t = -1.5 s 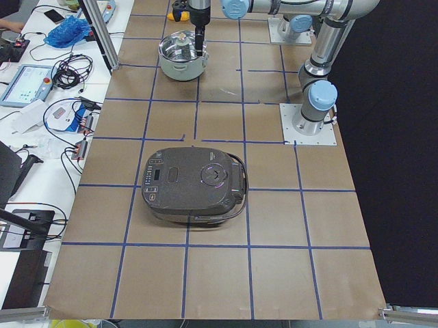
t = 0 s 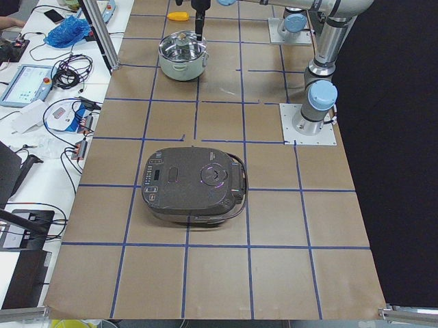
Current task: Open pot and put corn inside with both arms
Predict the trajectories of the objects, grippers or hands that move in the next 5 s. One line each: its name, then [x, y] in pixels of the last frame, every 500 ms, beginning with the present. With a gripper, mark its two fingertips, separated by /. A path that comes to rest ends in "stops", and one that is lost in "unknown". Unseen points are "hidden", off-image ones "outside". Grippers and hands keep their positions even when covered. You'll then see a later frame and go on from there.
glass pot lid: [183, 45] [183, 45] [183, 45] [183, 45] [183, 45] [183, 45] [176, 55] [170, 66] [165, 79] [164, 99] [163, 114]
yellow corn cob: [178, 16] [178, 16] [178, 16] [178, 16] hidden hidden hidden hidden [180, 42] hidden hidden
left gripper: [199, 41]/[199, 35] [192, 39]/[192, 33] [184, 38]/[185, 32] [179, 42]/[181, 36] [180, 42]/[181, 37] [181, 42]/[182, 38] [175, 52]/[175, 48] [168, 63]/[168, 59] [162, 76]/[163, 72] [161, 96]/[162, 92] [160, 111]/[162, 106]
right gripper: outside outside [179, 14]/[179, 9] [179, 18]/[179, 14] [179, 17]/[179, 13] [179, 16]/[179, 12] [180, 26]/[180, 23] [180, 37]/[180, 33] [181, 47]/[181, 42] [182, 53]/[182, 49] [182, 58]/[182, 54]

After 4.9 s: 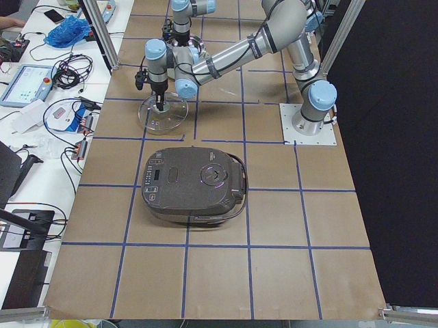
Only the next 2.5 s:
left gripper: [160, 111]/[162, 106] [160, 113]/[162, 108] [161, 116]/[162, 110] [169, 102]/[169, 95] [178, 85]/[178, 77] [193, 59]/[193, 52]

